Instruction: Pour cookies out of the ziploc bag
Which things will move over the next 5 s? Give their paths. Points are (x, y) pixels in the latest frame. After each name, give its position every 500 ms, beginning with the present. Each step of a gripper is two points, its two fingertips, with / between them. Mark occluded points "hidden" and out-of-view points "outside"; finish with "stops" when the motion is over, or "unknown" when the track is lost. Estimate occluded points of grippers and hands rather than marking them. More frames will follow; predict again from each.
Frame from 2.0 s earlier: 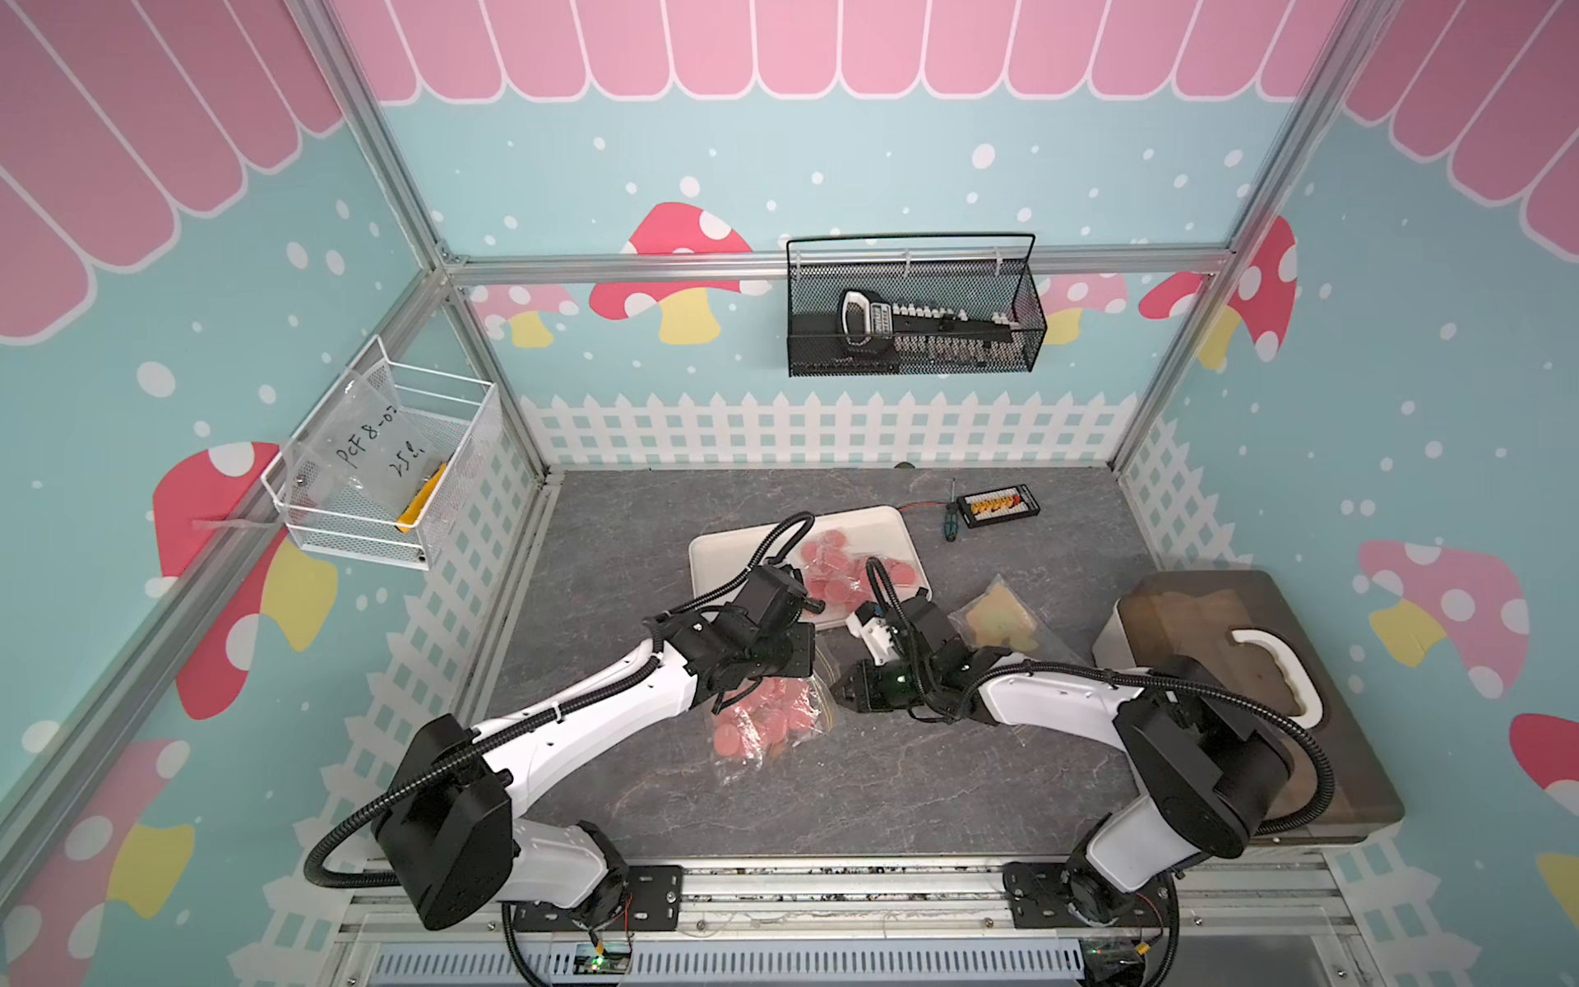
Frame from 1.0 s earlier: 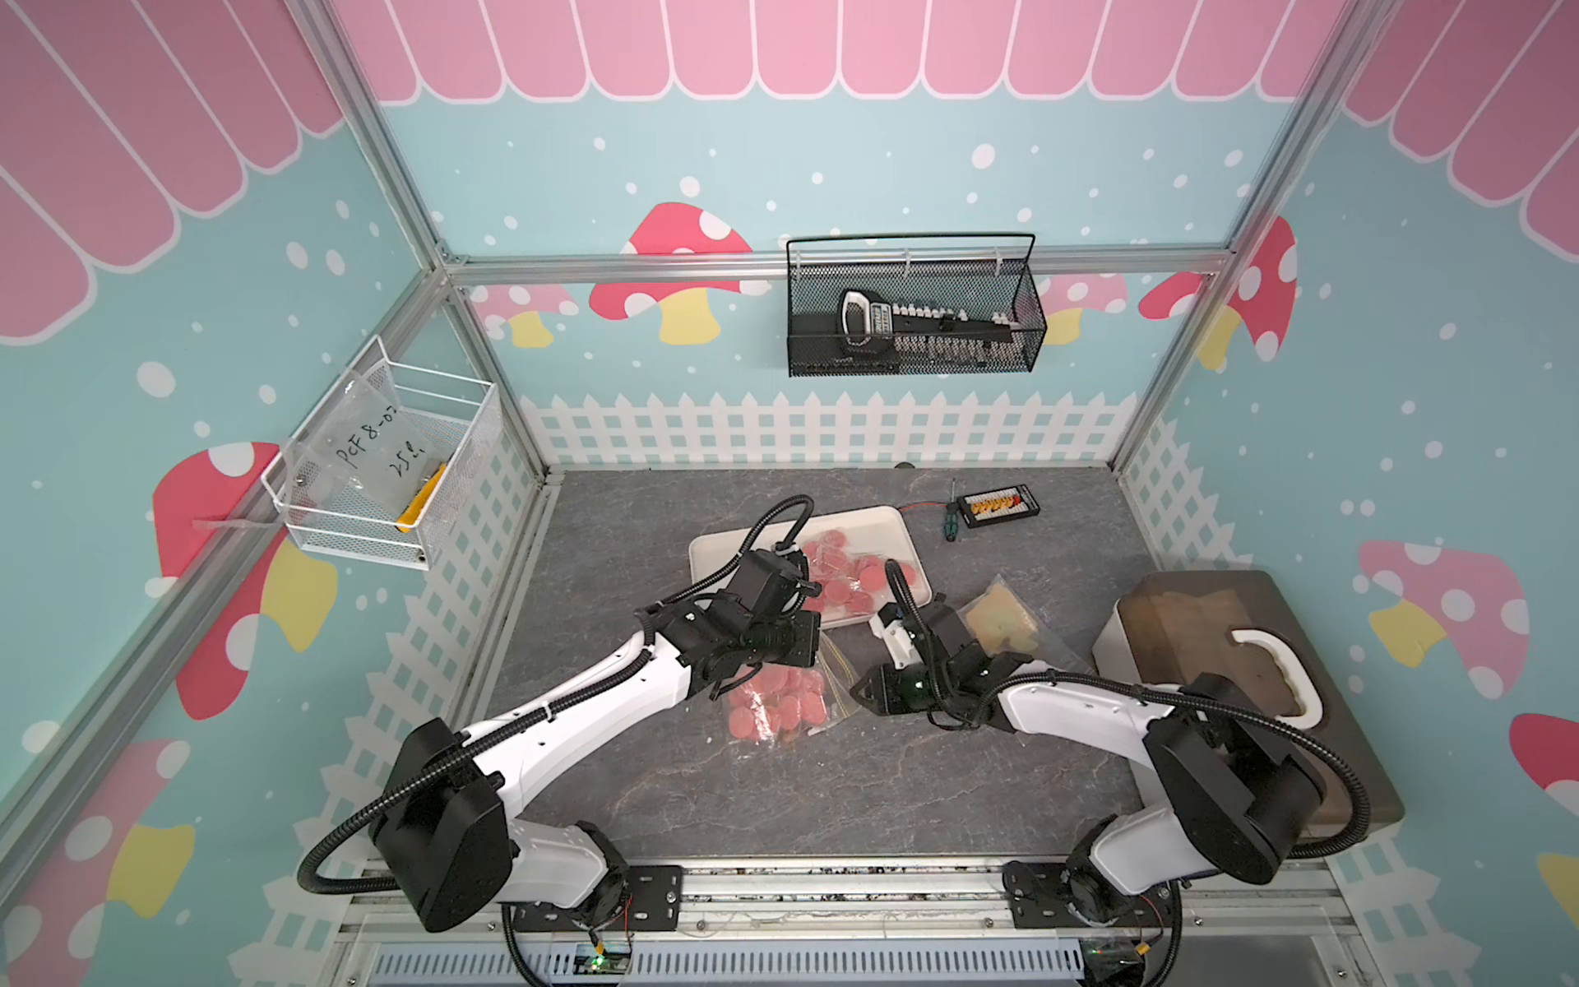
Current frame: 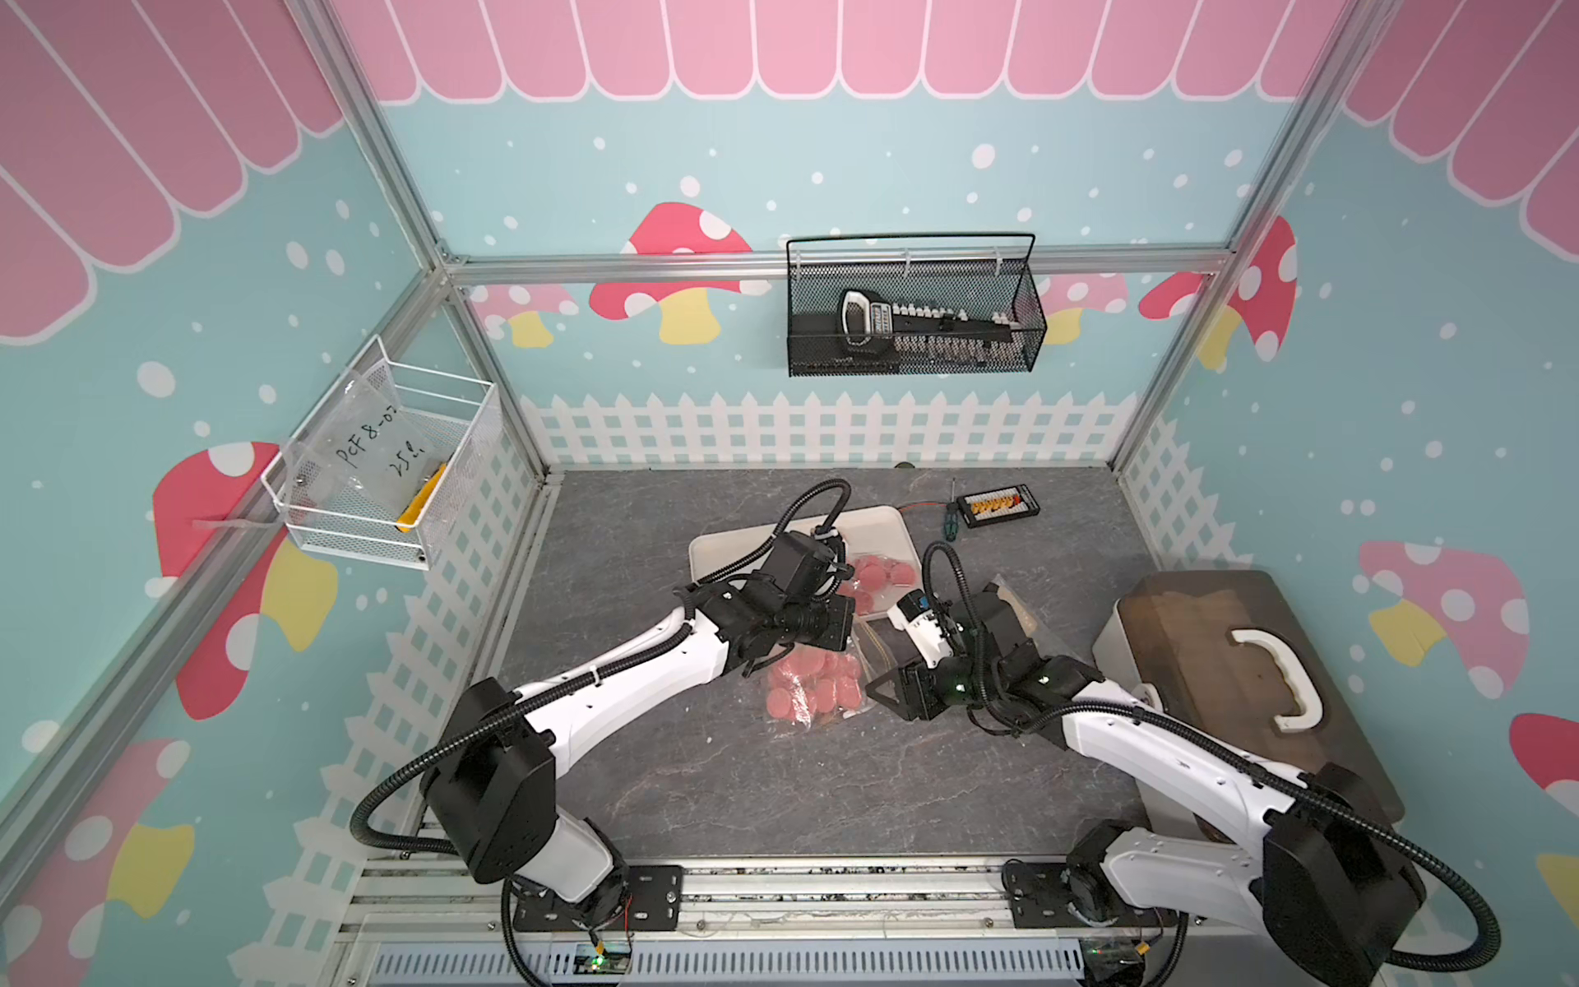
robot's left gripper: (848, 618)/(849, 618) (849, 618)/(850, 619) (850, 619)/(850, 619) (847, 618)/(852, 619) (817, 605)/(860, 614) (762, 673)/(805, 677) (742, 733)/(781, 731) (757, 739)/(789, 736) (775, 732)/(797, 729) stops

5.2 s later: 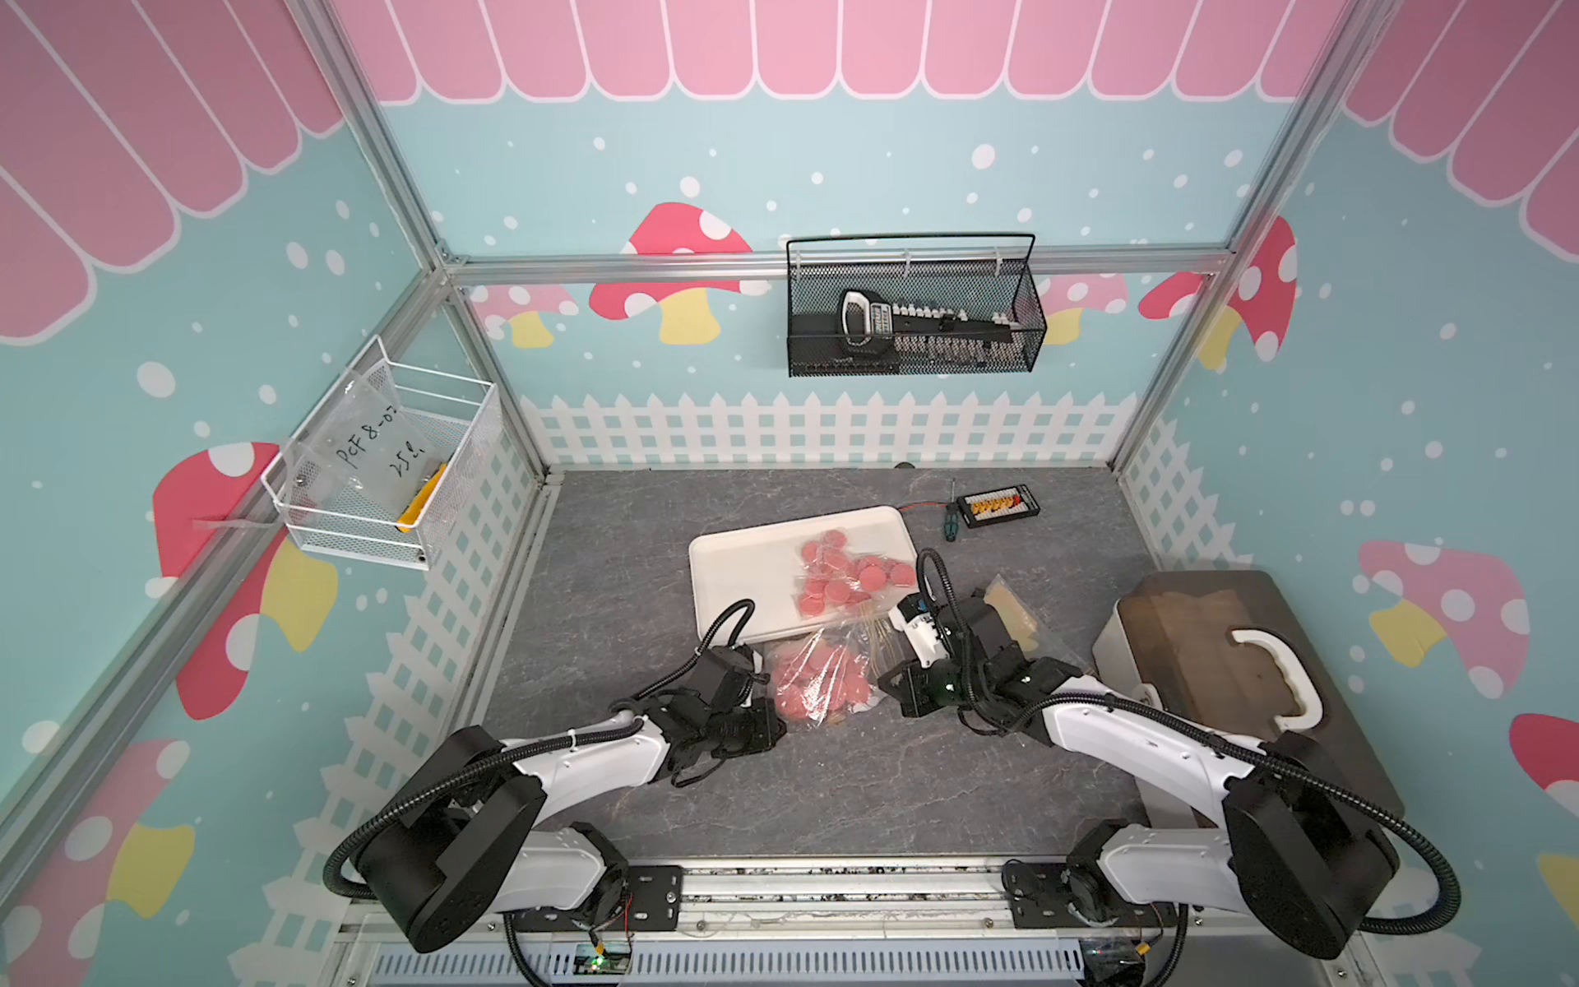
clear ziploc bag with yellow print: (834, 671) (832, 666) (828, 660) (819, 652) (809, 640) (799, 622) (774, 600) (754, 590) (740, 585) (736, 577) (745, 570)
pink wrapped cookies: (822, 679) (819, 673) (813, 667) (805, 661) (797, 650) (787, 634) (763, 610) (745, 600) (736, 595) (737, 587) (749, 582)
robot's left gripper: (781, 731)/(785, 730) (784, 713)/(785, 712) (777, 687)/(777, 687) (765, 677)/(766, 677) (752, 664)/(753, 664) (742, 631)/(742, 630) (725, 605)/(726, 605) (710, 586)/(710, 586) (702, 563)/(703, 562) (705, 537)/(705, 537) (714, 531)/(714, 530)
robot's right gripper: (879, 683)/(881, 682) (878, 671)/(879, 671) (873, 645)/(874, 644) (868, 633)/(869, 632) (856, 616)/(858, 616) (837, 589)/(838, 588) (812, 560)/(813, 559) (790, 556)/(792, 555) (776, 558)/(776, 558) (776, 562)/(778, 561) (789, 551)/(790, 551)

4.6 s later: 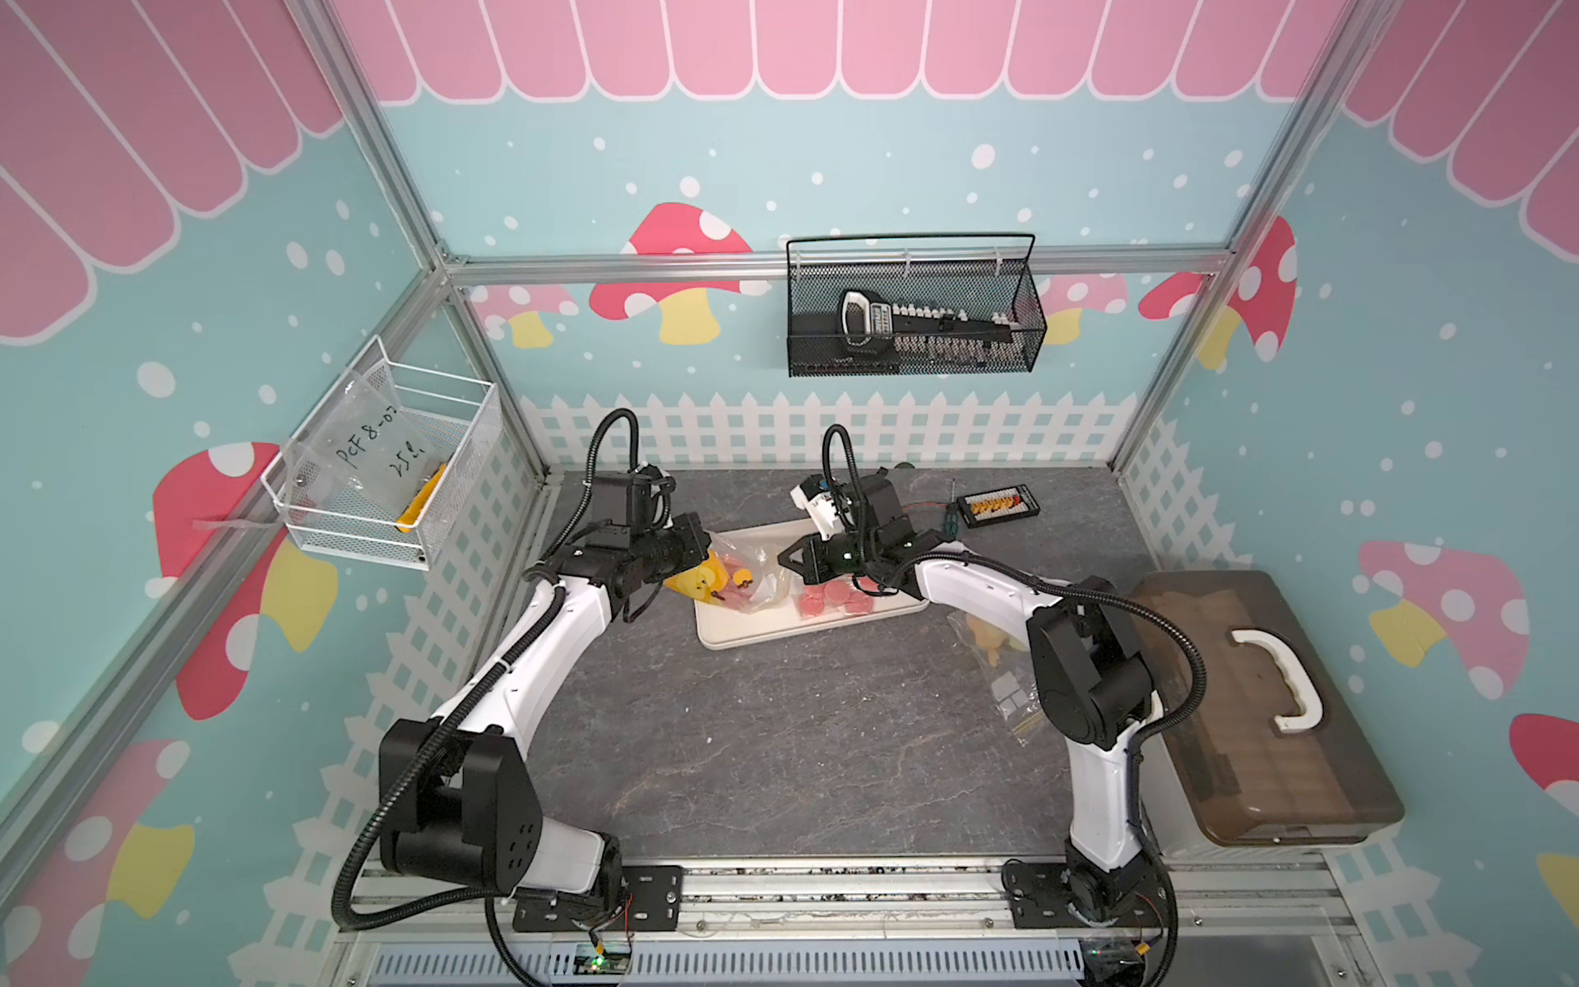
clear ziploc bag with yellow print: (735, 575) (748, 569) (762, 563) (773, 558) (775, 557) (777, 552) (774, 550) (765, 552) (759, 553) stops
pink wrapped cookies: (738, 585) (753, 580) (768, 576) (781, 572) (785, 571) (787, 568) (784, 568) (775, 570) (769, 575) stops
robot's left gripper: (707, 538)/(708, 538) (720, 525)/(720, 524) (748, 515)/(748, 514) (764, 505)/(765, 505) (761, 504)/(762, 504) (760, 492)/(761, 491) (754, 493)/(755, 493) (753, 488)/(753, 488) (748, 491)/(749, 491) (740, 488)/(741, 488) (735, 493)/(736, 493)
robot's right gripper: (779, 559)/(780, 558) (794, 553)/(796, 553) (813, 562)/(814, 561) (826, 561)/(827, 561) (831, 557)/(832, 557) (827, 557)/(828, 557) (820, 556)/(821, 556) (811, 561)/(812, 561) (803, 565)/(804, 565) stops

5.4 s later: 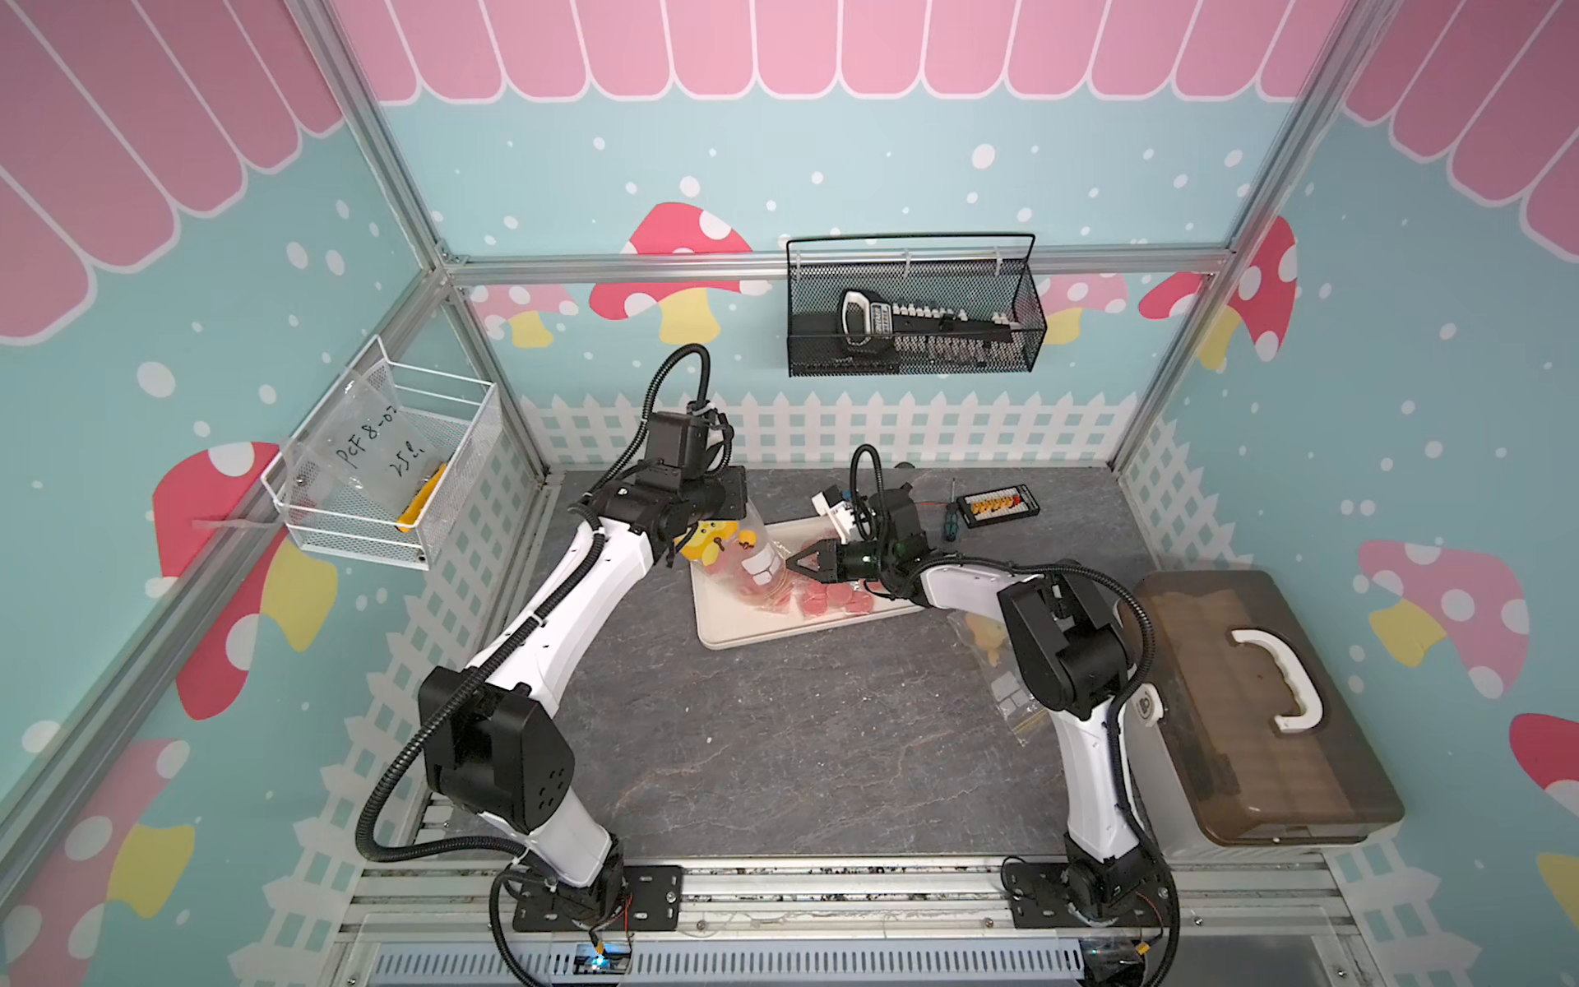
clear ziploc bag with yellow print: (747, 555) (747, 555) (745, 555) (743, 555) (743, 555) (745, 553) (746, 553) (747, 553) (750, 555) (762, 568) (781, 607)
robot's left gripper: (734, 486)/(735, 486) (737, 485)/(738, 485) (730, 483)/(731, 483) (730, 479)/(731, 479) (733, 481)/(734, 481) (737, 479)/(738, 479) (742, 478)/(743, 479) (742, 474)/(742, 474) (737, 476)/(738, 476) (745, 499)/(746, 499) (757, 543)/(758, 543)
robot's right gripper: (787, 563)/(788, 563) (785, 560)/(786, 560) (783, 558)/(784, 558) (778, 556)/(778, 556) (778, 558)/(779, 558) (779, 556)/(780, 556) (778, 555)/(778, 555) (777, 552)/(778, 552) (784, 556)/(787, 556) (805, 560)/(821, 558) (844, 547)/(868, 543)

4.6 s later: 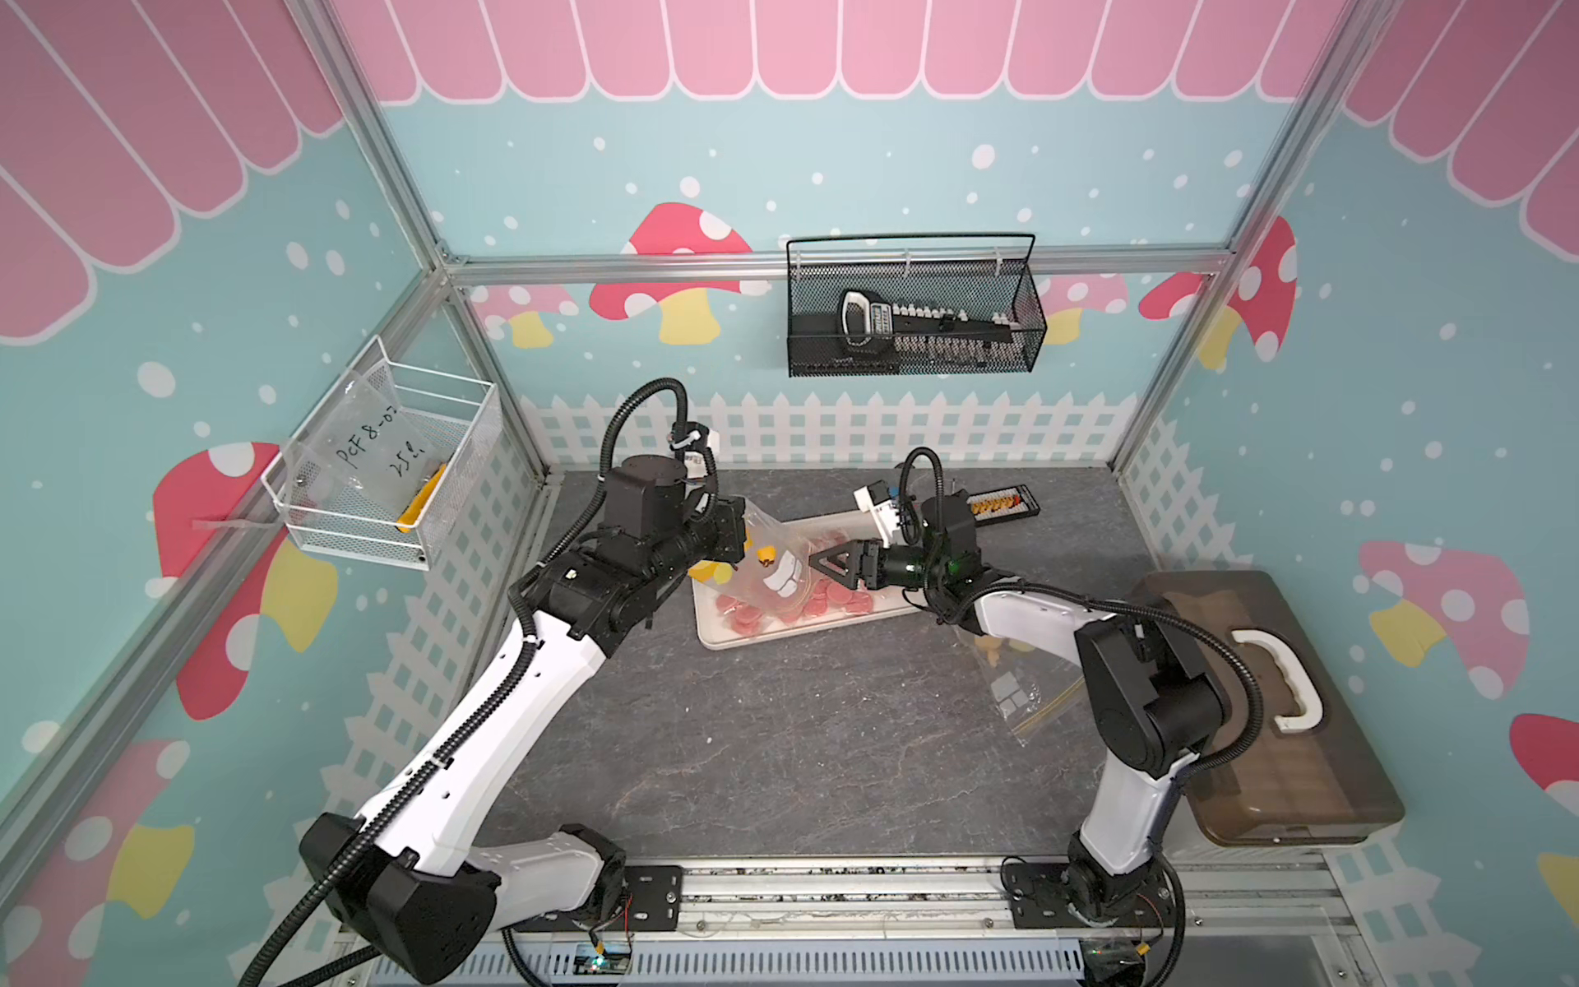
clear ziploc bag with yellow print: (765, 570) (785, 617) (815, 656) (840, 674) (869, 673) (896, 683) (898, 688) (893, 688) (883, 691) (877, 695) (871, 698)
robot's left gripper: (742, 503)/(743, 503) (758, 555)/(758, 555) (778, 607)/(779, 607) (804, 641)/(804, 641) (831, 628)/(832, 628) (868, 643)/(869, 643) (872, 658)/(872, 659) (854, 683)/(855, 684) (833, 697)/(839, 703) (817, 696)/(836, 712) (796, 693)/(827, 718)
robot's right gripper: (811, 558)/(828, 556) (852, 546)/(879, 542) (872, 555)/(904, 554) (875, 558)/(907, 557) (884, 559)/(917, 559) stops

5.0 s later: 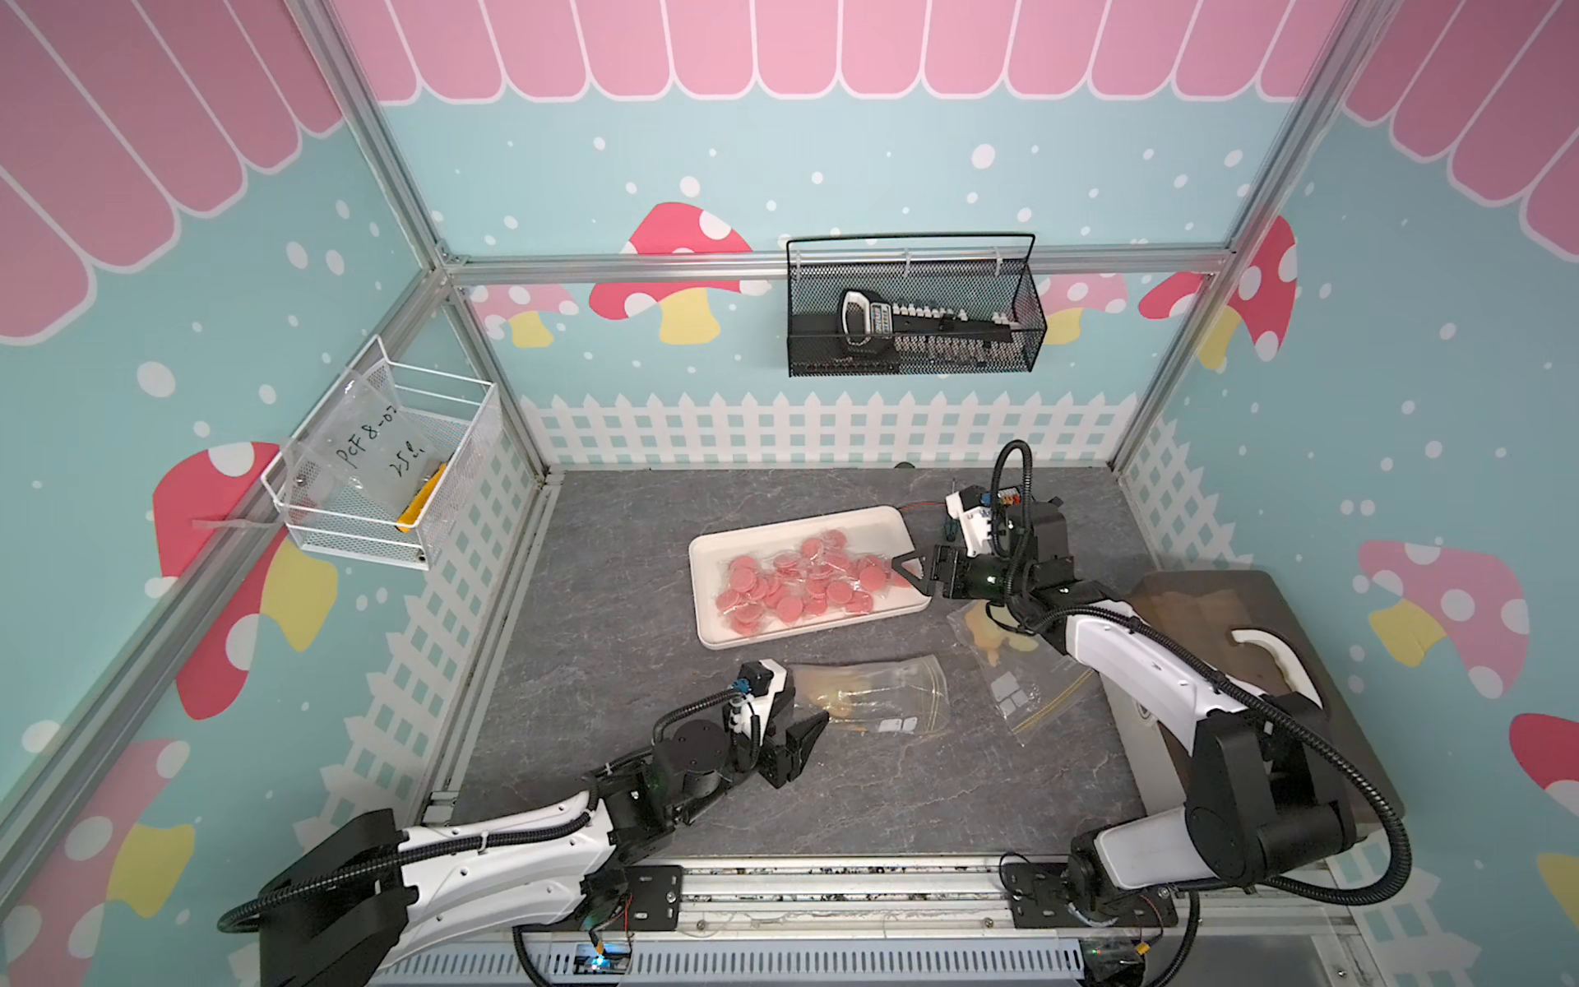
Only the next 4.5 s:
robot's left gripper: (796, 693)/(827, 718) (787, 690)/(825, 716) (771, 642)/(829, 667) (736, 577)/(796, 586) (661, 532)/(722, 531) (630, 557)/(691, 560) (629, 570)/(688, 573) (622, 594)/(681, 595) (596, 590)/(657, 579) (594, 590)/(654, 578)
robot's right gripper: (894, 562)/(925, 564) (894, 562)/(925, 564) (904, 558)/(943, 557) (934, 558)/(985, 554) (969, 560)/(1031, 556) (995, 579)/(1058, 575) (1016, 577)/(1081, 575) (1016, 600)/(1079, 598) stops

